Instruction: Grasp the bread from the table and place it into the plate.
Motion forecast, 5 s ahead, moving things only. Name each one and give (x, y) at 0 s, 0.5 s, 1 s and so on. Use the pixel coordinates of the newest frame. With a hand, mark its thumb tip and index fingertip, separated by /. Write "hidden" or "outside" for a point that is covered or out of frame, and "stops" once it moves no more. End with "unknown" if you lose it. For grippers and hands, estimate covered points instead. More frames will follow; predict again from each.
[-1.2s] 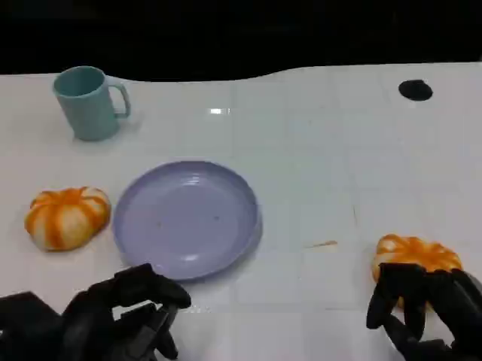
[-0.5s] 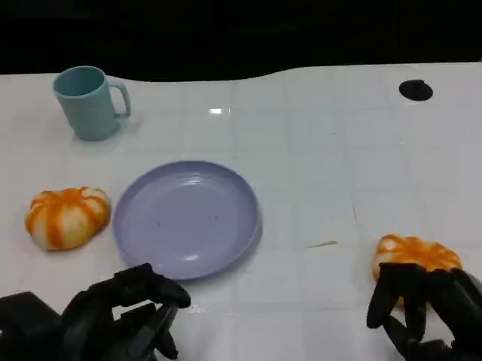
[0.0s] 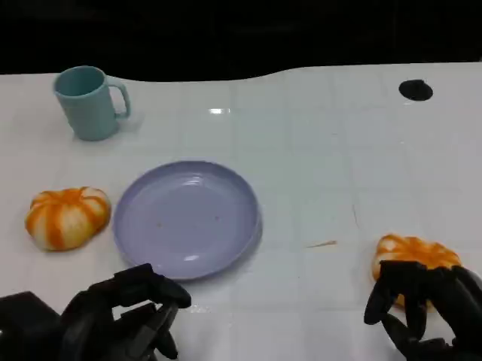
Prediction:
orange striped bread roll: (417, 272) (417, 272) (417, 272) (417, 272) (417, 272) (416, 270) (411, 260) (419, 247) (422, 234) (388, 215) (325, 203)
left black robot hand: (174, 306)/(189, 303) (174, 306)/(188, 303) (175, 305)/(189, 303) (177, 304)/(191, 302) (179, 303)/(193, 302) (180, 303)/(195, 302) (180, 303)/(195, 302) (181, 303)/(196, 301) (183, 302)/(197, 301) stops
right black robot hand: (383, 315)/(368, 321) (399, 316)/(365, 279) (416, 323)/(374, 254) (430, 328)/(384, 239) (427, 322)/(384, 243) (418, 311)/(379, 243) (412, 293)/(379, 227) (415, 278)/(388, 222) (415, 266)/(392, 218) (378, 248)/(359, 203) (315, 237)/(296, 193)

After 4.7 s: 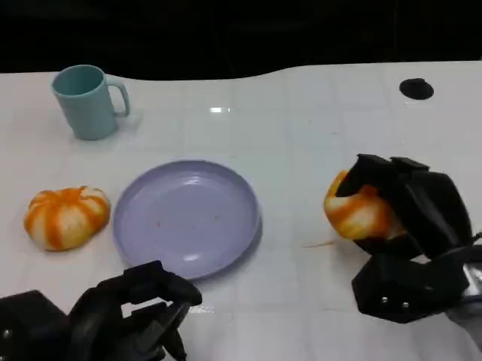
orange striped bread roll: (365, 206) (298, 202) (250, 195) (219, 199) (203, 210) (188, 238) stops
left black robot hand: (186, 303)/(200, 302) (187, 304)/(200, 302) (189, 309)/(202, 307) (190, 310)/(204, 309) (191, 312)/(205, 311) (191, 312)/(205, 310) (191, 309)/(204, 308) (191, 307)/(204, 305) stops
right black robot hand: (354, 239)/(337, 195) (289, 235)/(269, 192) (246, 228)/(219, 187) (217, 232)/(187, 190) (206, 237)/(172, 180) (209, 239)/(183, 170) (229, 241)/(203, 176) (274, 263)/(250, 206) (336, 282)/(316, 268) (377, 307)/(359, 310) (387, 315)/(371, 318)

